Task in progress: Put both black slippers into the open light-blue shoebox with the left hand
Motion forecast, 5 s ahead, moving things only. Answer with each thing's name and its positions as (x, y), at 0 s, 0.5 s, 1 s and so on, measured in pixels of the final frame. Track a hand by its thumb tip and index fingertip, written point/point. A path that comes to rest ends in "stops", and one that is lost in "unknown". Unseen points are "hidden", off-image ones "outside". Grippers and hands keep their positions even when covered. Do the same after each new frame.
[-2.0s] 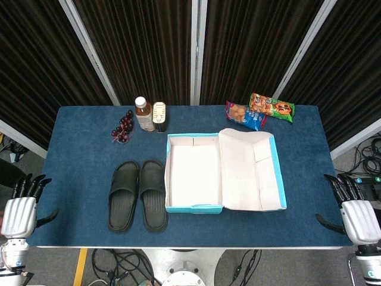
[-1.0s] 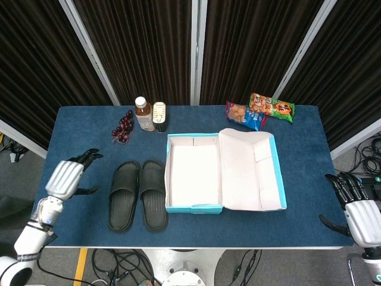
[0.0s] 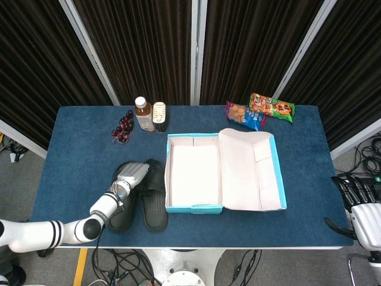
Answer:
black slipper: (154, 195) (154, 196) (152, 196) (143, 173) (166, 160) (192, 162) (206, 166) (208, 171) stops
left robot hand: (145, 188)/(158, 163) (145, 189)/(157, 169) (140, 187)/(152, 167) (132, 168)/(140, 142) (153, 156)/(160, 127) (179, 158)/(186, 130) (194, 163)/(200, 138) (196, 167)/(204, 141) (198, 172)/(207, 145) (201, 170)/(205, 135) (201, 178)/(210, 141)

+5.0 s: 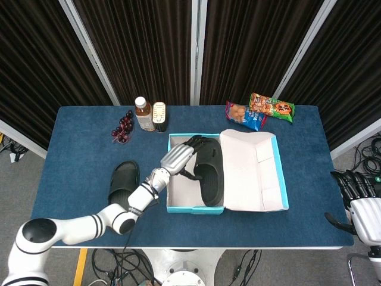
black slipper: (123, 195) (123, 195) (123, 195) (123, 195) (123, 195) (123, 195) (123, 195) (124, 197) (145, 166) (182, 157) (189, 166)
left robot hand: (201, 178)/(210, 141) (197, 204)/(214, 191) (205, 210)/(222, 199) (201, 205)/(217, 193) (184, 191)/(199, 173) (136, 181)/(148, 154) (118, 189)/(129, 166) (117, 189)/(127, 167) (133, 164)/(138, 136) (169, 157)/(177, 127) (178, 166)/(189, 138)

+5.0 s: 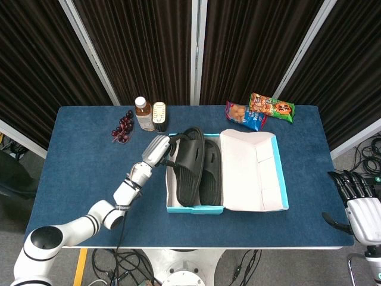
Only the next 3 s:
black slipper: (189, 166) (186, 173) (185, 175) stops
left robot hand: (178, 166)/(189, 138) (177, 169)/(185, 144) (176, 173)/(184, 148) (177, 176)/(188, 146) (178, 177)/(190, 150) (180, 178)/(192, 157) (179, 178)/(192, 157)

